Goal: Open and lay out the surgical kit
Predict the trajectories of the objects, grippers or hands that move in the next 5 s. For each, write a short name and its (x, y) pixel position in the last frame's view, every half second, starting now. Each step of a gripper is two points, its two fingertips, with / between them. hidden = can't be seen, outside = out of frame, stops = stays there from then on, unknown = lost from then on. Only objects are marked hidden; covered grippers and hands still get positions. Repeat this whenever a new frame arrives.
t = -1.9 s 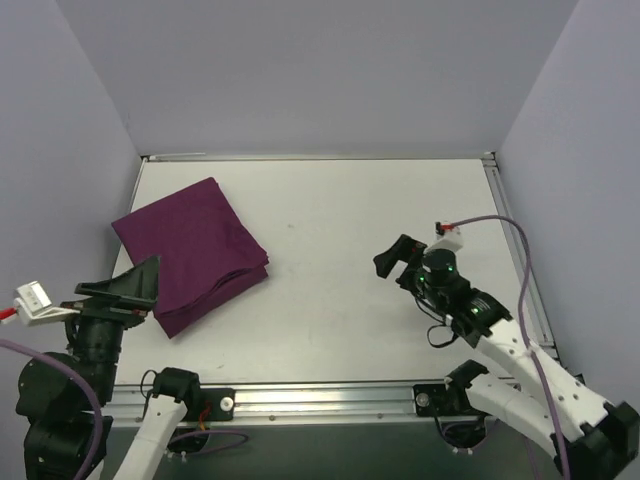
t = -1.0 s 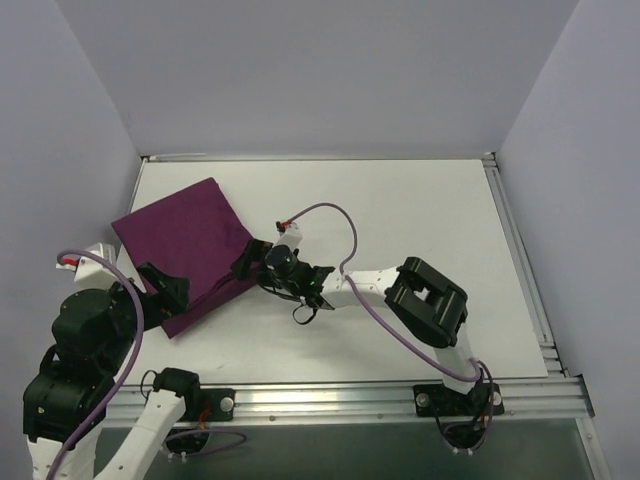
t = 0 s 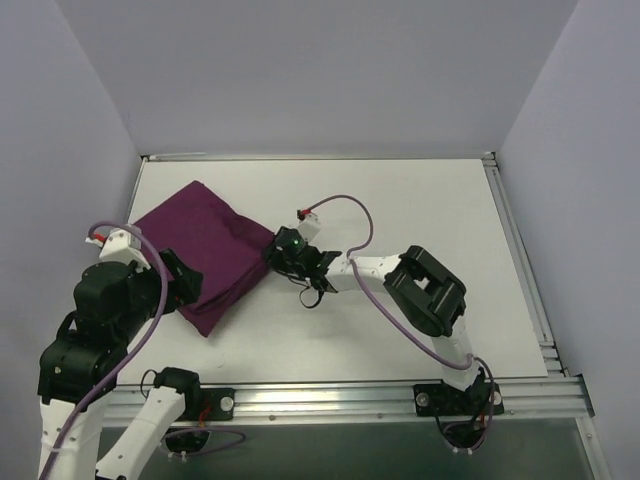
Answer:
purple cloth wrap: (198, 256) (263, 248) (293, 241) (299, 239) (299, 239) (299, 239) (292, 236) (260, 226) (260, 238) stops
robot's left gripper: (167, 283)/(202, 271) (190, 255)/(222, 245) (260, 239)/(290, 237) (329, 231)/(361, 241) (337, 250)/(359, 259) (349, 261)/(349, 261) (296, 203)/(296, 203) (98, 221)/(123, 197) (155, 220)/(186, 202) (160, 238)/(191, 221) (164, 235)/(196, 219)
robot's right gripper: (268, 256)/(274, 258) (332, 234)/(337, 234) (370, 193)/(381, 194) (403, 196)/(427, 206) (423, 215)/(447, 226) (420, 221)/(443, 232) (415, 223)/(437, 233) (340, 230)/(364, 231) (258, 257)/(279, 244) (232, 240)/(257, 236) (241, 237)/(260, 237)

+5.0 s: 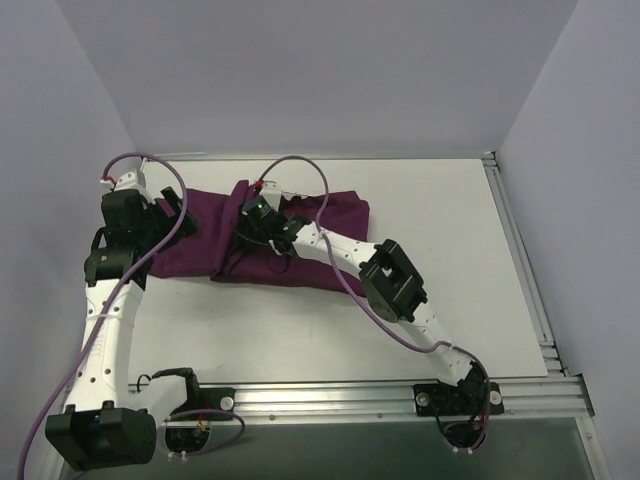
purple cloth wrap: (260, 239) (260, 238) (270, 238) (297, 240) (303, 240) (303, 240) (307, 241) (319, 243) (320, 243) (322, 240) (327, 233)
wire mesh tray: (302, 234) (302, 234) (302, 234) (302, 234) (302, 234) (302, 234) (302, 234) (304, 234) (304, 234) (310, 232) (321, 228)
robot's left gripper: (164, 235)/(196, 219) (167, 234)/(198, 218) (167, 234)/(197, 217) (174, 241)/(203, 223) (188, 230)/(196, 225) (195, 234)/(195, 234) (196, 255)/(196, 255) (175, 259)/(175, 259) (190, 245)/(199, 241) (199, 259)/(200, 259) (201, 259)/(202, 258)
robot's right gripper: (241, 237)/(260, 237) (249, 234)/(249, 234) (352, 184)/(352, 184) (469, 207)/(491, 219) (408, 208)/(408, 208) (399, 242)/(399, 242) (412, 252)/(412, 252) (471, 247)/(471, 247) (424, 232)/(425, 232) (438, 241)/(438, 241) (453, 213)/(453, 213)

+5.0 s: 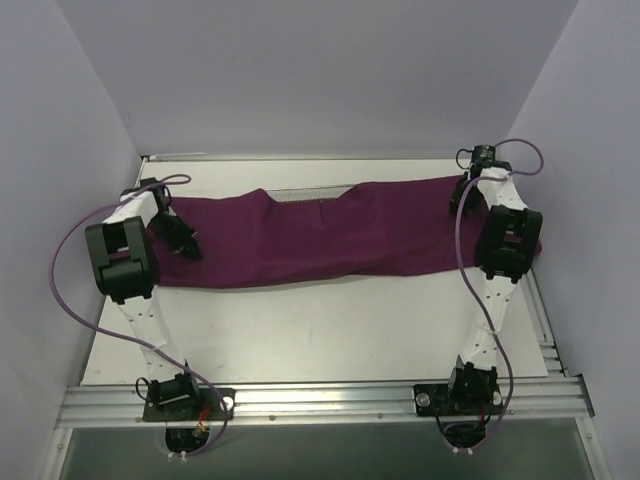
robot's left gripper: (201, 259)/(202, 258) (195, 252)/(198, 250) (200, 247)/(202, 245) (208, 244)/(215, 238) (219, 237)/(219, 237) (222, 231)/(222, 231) (215, 220)/(222, 213) (226, 221)/(234, 214) stops
robot's right gripper: (453, 213)/(453, 213) (446, 227)/(449, 230) (447, 199)/(452, 202) (414, 184)/(428, 195) (420, 215)/(420, 215) (428, 204)/(428, 204) (448, 180)/(460, 189) (469, 168)/(483, 177) (467, 176)/(479, 183) (470, 182)/(477, 186) (471, 184)/(471, 184)

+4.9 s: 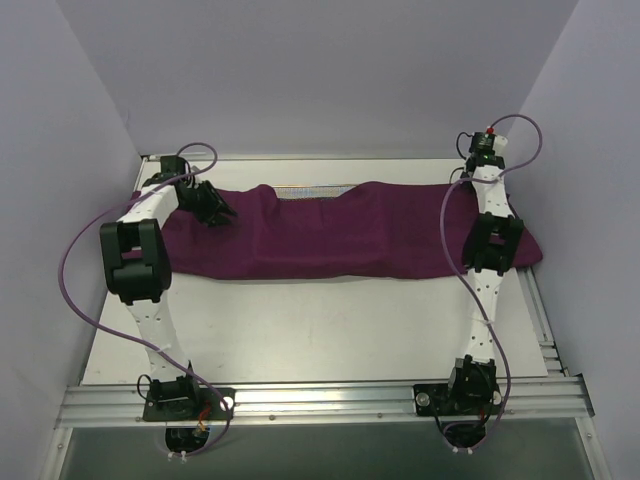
purple cloth wrap: (328, 232) (329, 229) (333, 234) (349, 253) (358, 262) (358, 262) (358, 262) (358, 262) (333, 271) (316, 283) (316, 286)
robot's left gripper: (230, 222)/(237, 214) (210, 224)/(218, 217) (194, 231)/(203, 221) (189, 246)/(199, 236) (184, 246)/(198, 232) (193, 244)/(208, 228) (196, 245)/(211, 229) (201, 242)/(215, 228) (168, 235)/(182, 221) (161, 235)/(174, 222) (200, 247)/(206, 241)
robot's right gripper: (471, 184)/(471, 184) (475, 171)/(475, 171) (493, 251)/(493, 251) (527, 308)/(539, 324) (360, 185)/(381, 190) (303, 228)/(322, 226) (302, 233)/(317, 231) (300, 239)/(300, 239) (263, 333)/(263, 333) (288, 329)/(296, 324) (423, 192)/(423, 192)

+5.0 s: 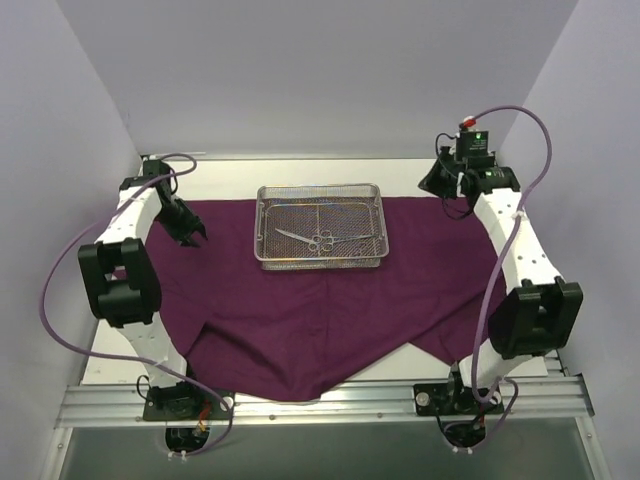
purple cloth wrap: (316, 286) (316, 286) (317, 279) (318, 266) (319, 258) (318, 255) (318, 253) (318, 253) (320, 256) stops
wire mesh tray: (321, 226) (321, 226) (321, 221) (322, 213) (322, 206) (323, 203) stops
steel scissors: (301, 239) (301, 239) (301, 234) (302, 225) (302, 218) (303, 215) stops
steel forceps: (345, 239) (345, 239) (345, 234) (345, 225) (345, 218) (346, 215) (346, 212) stops
robot's left gripper: (199, 247)/(207, 240) (196, 251)/(199, 249) (196, 248)/(201, 246) (200, 236)/(204, 232) (200, 213)/(205, 208) (191, 205)/(199, 195) (199, 223)/(209, 216) (202, 248)/(212, 242) stops
robot's right gripper: (420, 190)/(420, 190) (437, 233)/(437, 233) (435, 237)/(435, 237) (432, 218)/(432, 218) (432, 203)/(432, 203) (430, 194)/(436, 198) (476, 236)/(476, 236) (450, 272)/(450, 272) (469, 284)/(470, 285) (473, 293)/(473, 293) (509, 307)/(509, 307)

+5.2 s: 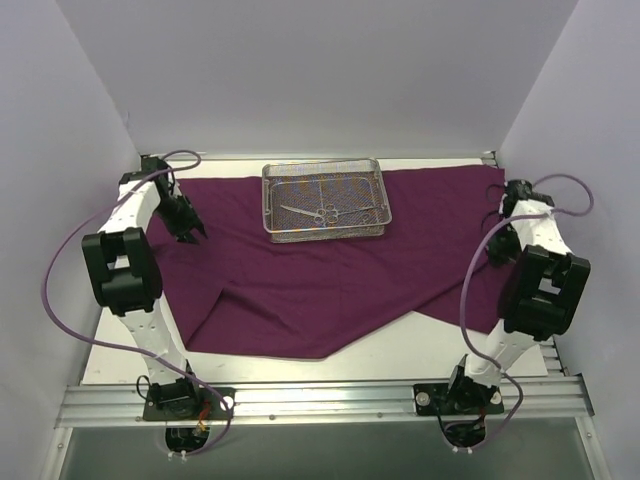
purple cloth wrap: (323, 257) (323, 257) (323, 257) (321, 258) (320, 258) (320, 258) (317, 261) (304, 271) (296, 280) (292, 285) (290, 285)
wire mesh tray: (326, 200) (326, 200) (325, 200) (323, 200) (322, 200) (322, 200) (319, 201) (303, 208) (283, 219) (271, 226) (271, 225)
steel scissors: (305, 212) (305, 212) (305, 212) (303, 212) (302, 212) (302, 212) (299, 213) (286, 218) (266, 229) (254, 236) (254, 235)
steel forceps: (349, 211) (349, 211) (348, 211) (346, 212) (345, 212) (345, 212) (342, 213) (329, 220) (308, 231) (295, 238) (295, 237)
robot's left gripper: (198, 244)/(208, 238) (210, 240)/(211, 239) (203, 224)/(204, 223) (183, 230)/(203, 222) (201, 278)/(228, 277) (205, 288)/(228, 289) (210, 290)/(216, 290) (137, 292)/(140, 289) (160, 301)/(174, 287) (156, 277)/(169, 266) (170, 239)/(170, 239)
robot's right gripper: (493, 266)/(493, 266) (436, 221)/(437, 222) (428, 224)/(428, 224) (395, 227)/(403, 231) (388, 227)/(398, 232) (401, 220)/(411, 226) (398, 221)/(408, 227) (391, 223)/(400, 229) (389, 239)/(398, 244) (398, 243)/(399, 244) (415, 229)/(415, 229)

